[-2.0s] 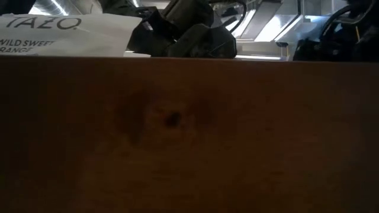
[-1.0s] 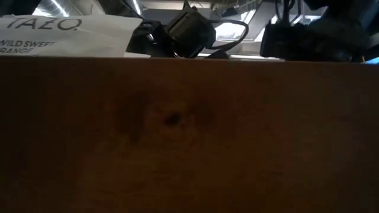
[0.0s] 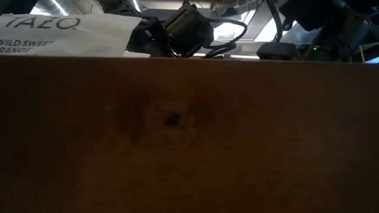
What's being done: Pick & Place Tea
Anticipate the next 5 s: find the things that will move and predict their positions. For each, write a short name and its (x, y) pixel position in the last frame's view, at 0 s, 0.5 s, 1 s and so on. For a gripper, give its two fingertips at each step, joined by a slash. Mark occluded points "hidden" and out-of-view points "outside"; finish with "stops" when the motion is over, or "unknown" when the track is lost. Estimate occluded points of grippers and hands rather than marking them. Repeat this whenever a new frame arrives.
dark purple tea packet: hidden hidden hidden hidden hidden hidden hidden (327, 46) hidden hidden (359, 31)

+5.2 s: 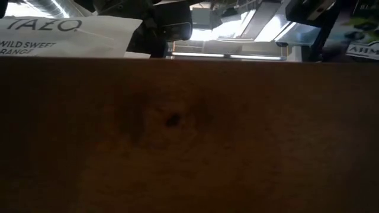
right gripper: outside outside (311, 80)/(343, 80) (223, 59)/(230, 62) outside outside outside outside outside outside outside

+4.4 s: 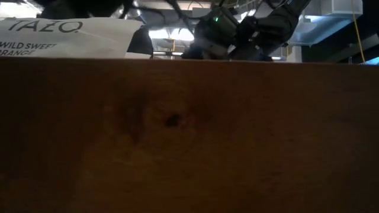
orange peach tea packet: hidden hidden hidden (200, 43) (198, 40) (197, 38) (195, 36) (195, 34) (197, 22) (200, 4) hidden
left gripper: outside outside outside (184, 30)/(179, 46) (183, 28)/(179, 44) (182, 26)/(179, 43) (182, 25)/(179, 41) (184, 25)/(181, 37) (183, 17)/(180, 22) (181, 0)/(176, 4) outside
right gripper: outside outside outside (215, 40)/(218, 45) (214, 38)/(217, 42) (213, 36)/(216, 40) (213, 33)/(215, 38) (214, 31)/(216, 35) (225, 40)/(227, 44) (239, 61)/(245, 65) (248, 65)/(254, 69)

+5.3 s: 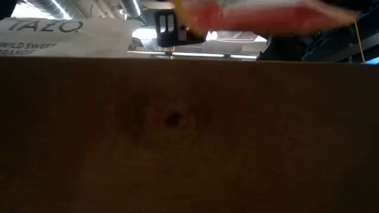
orange peach tea packet: (258, 6) (234, 28) hidden hidden hidden hidden hidden hidden hidden hidden hidden
right gripper: (253, 66)/(259, 70) outside outside outside (255, 60)/(261, 65) (252, 60)/(257, 64) (249, 59)/(253, 63) (227, 43)/(223, 50) outside outside outside

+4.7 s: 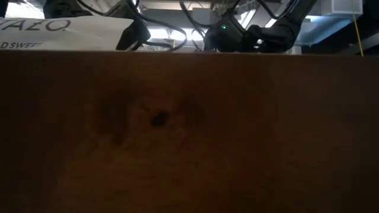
orange peach tea packet: hidden hidden hidden hidden hidden hidden (202, 35) (267, 5) (242, 21) (281, 40) (281, 45)
left gripper: outside outside outside outside outside outside (154, 30)/(155, 44) (155, 26)/(159, 40) (157, 25)/(161, 38) (160, 28)/(162, 40) outside
right gripper: outside outside outside outside outside outside (200, 32)/(203, 34) outside (263, 0)/(274, 3) (269, 1)/(281, 9) outside

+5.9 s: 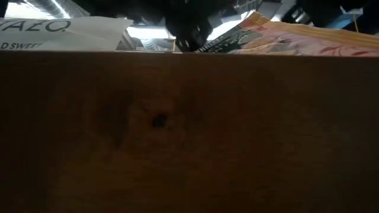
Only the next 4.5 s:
orange peach tea packet: (281, 53) (281, 53) (281, 53) (280, 53) (279, 52) (278, 52) (265, 32) (235, 9) (225, 8) (217, 50)
left gripper: outside outside (236, 28)/(222, 36) (234, 27)/(227, 36) (233, 26)/(232, 37) (235, 30)/(237, 41) (238, 12)/(235, 20) outside outside (228, 31)/(220, 33)

